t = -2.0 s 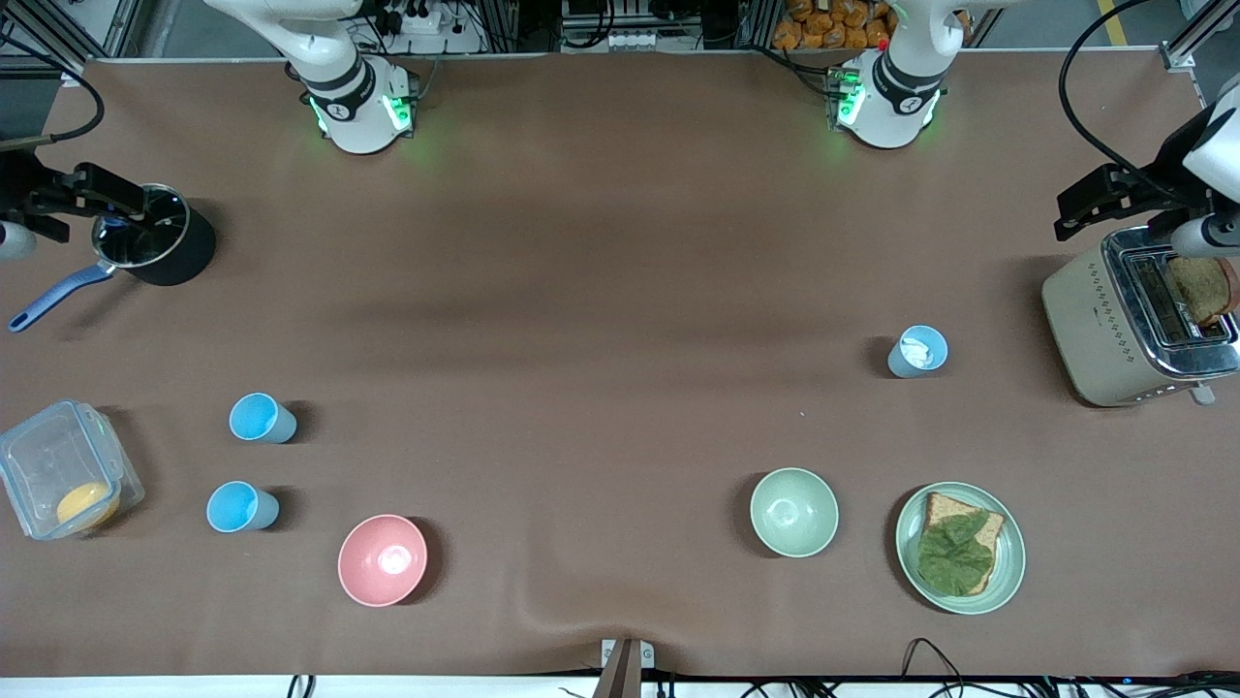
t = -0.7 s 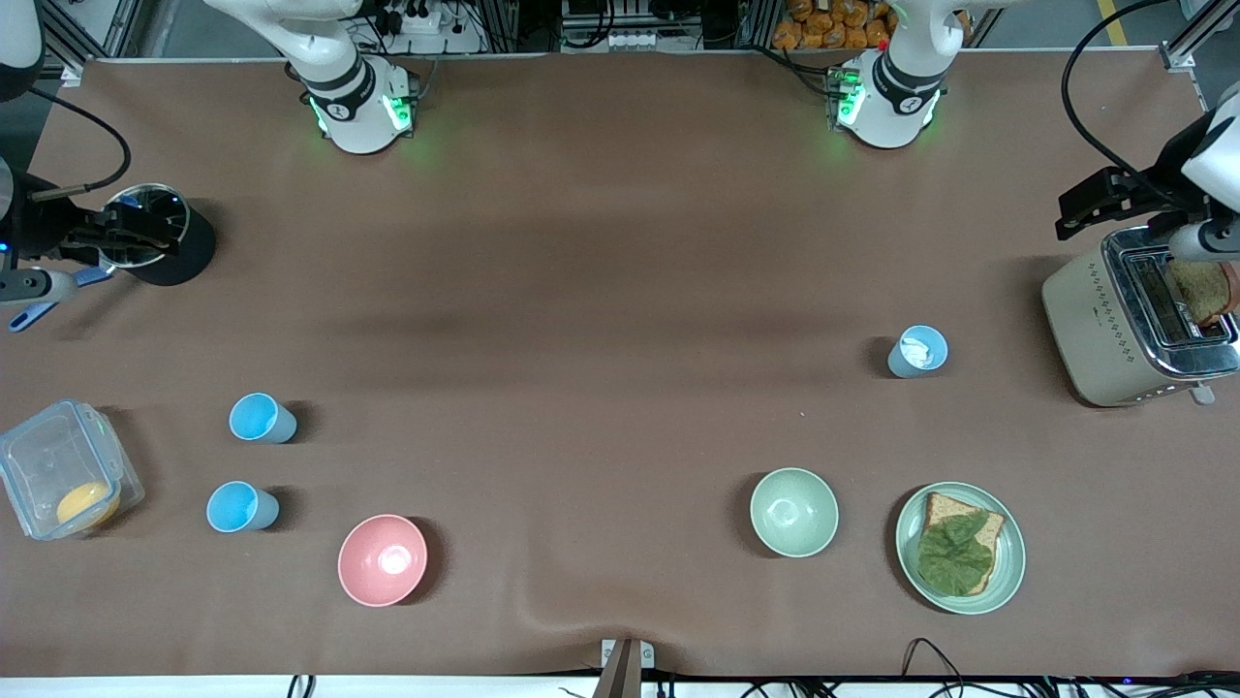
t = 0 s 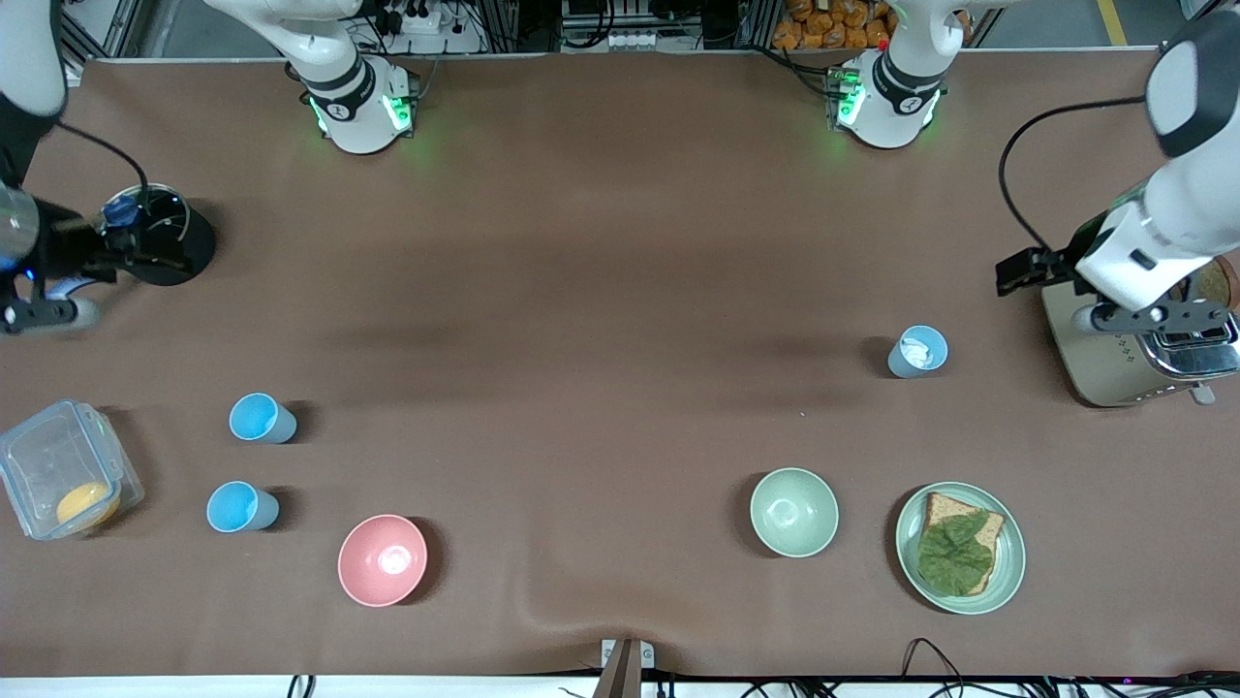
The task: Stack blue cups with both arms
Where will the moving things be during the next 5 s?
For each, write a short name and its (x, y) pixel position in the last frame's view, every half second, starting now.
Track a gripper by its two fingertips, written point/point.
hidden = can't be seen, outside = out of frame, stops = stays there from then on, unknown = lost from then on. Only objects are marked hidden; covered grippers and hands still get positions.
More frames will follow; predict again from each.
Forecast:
blue cup: (262, 419) (262, 419) (262, 419) (262, 419) (260, 418) (258, 416) (260, 400) (290, 384) (336, 374) (382, 365) (427, 357)
pale blue cup with white contents: (916, 351) (916, 351) (916, 351) (916, 351) (911, 356) (900, 366) (863, 375) (767, 367) (695, 358) (650, 353) (606, 349)
robot's left gripper: (1003, 288)/(1074, 287) (965, 327)/(1027, 325) (936, 354)/(990, 351) (928, 362)/(979, 358) (925, 361)/(969, 358) (921, 367)/(927, 367) (891, 381)/(893, 381) (782, 365)/(784, 365) (677, 361)/(679, 361) (625, 350)/(627, 349) (612, 360)/(644, 349)
robot's right gripper: (118, 275)/(188, 266) (162, 346)/(222, 340) (193, 380)/(247, 376) (199, 411)/(250, 405) (216, 420)/(260, 414) (236, 417)/(242, 417) (241, 404)/(243, 404) (269, 385)/(271, 385) (296, 380)/(298, 380) (341, 372)/(343, 372) (410, 354)/(413, 355)

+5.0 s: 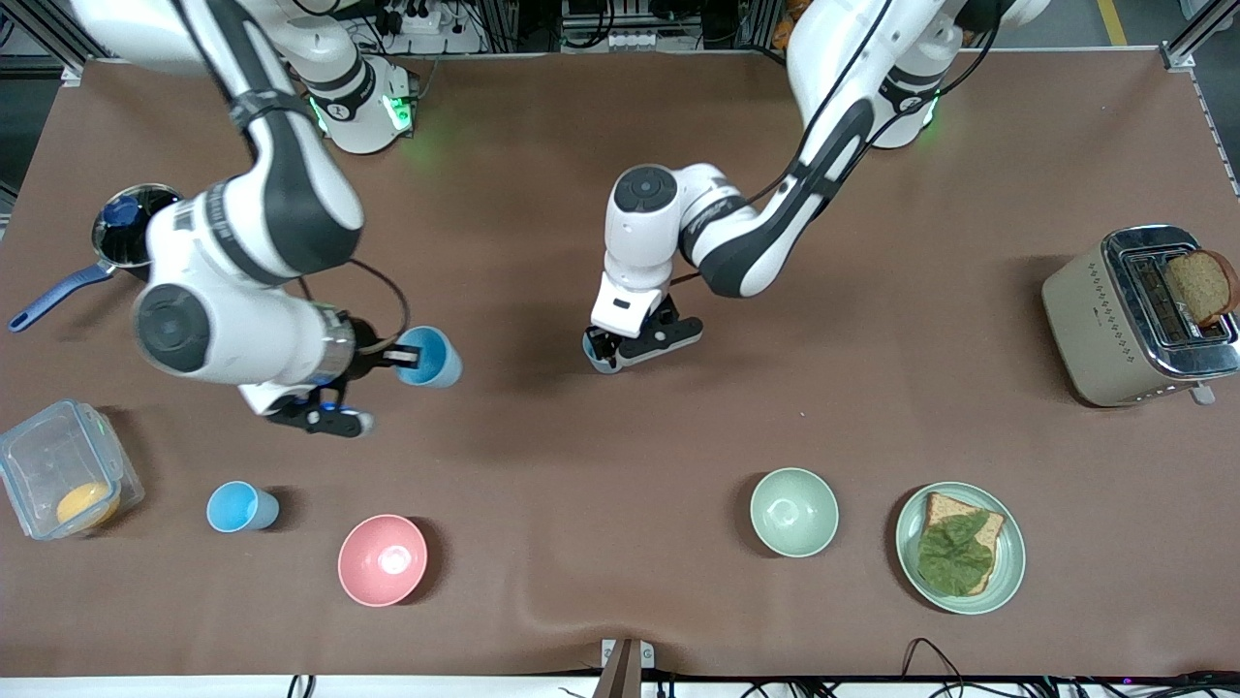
blue cup: (426, 357) (485, 355) (551, 344) (599, 322) (604, 332) stops
robot's left gripper: (612, 360)/(643, 349) (672, 358)/(729, 331) (836, 352)/(907, 331) (997, 299)/(1081, 291) (1009, 277)/(1091, 273) (999, 264)/(1081, 262) (999, 265)/(1081, 262) (1008, 262)/(1090, 259) (1021, 262)/(1102, 257) (1021, 262)/(1102, 256) (1046, 265)/(1125, 256)
robot's right gripper: (409, 355)/(411, 355) (461, 351)/(463, 352) (535, 338)/(537, 338) (578, 316)/(580, 317) (581, 325)/(583, 325) (554, 335)/(583, 344) (441, 346)/(498, 357) (281, 351)/(342, 353) (135, 298)/(203, 293) (96, 281)/(169, 279) (92, 277)/(166, 275)

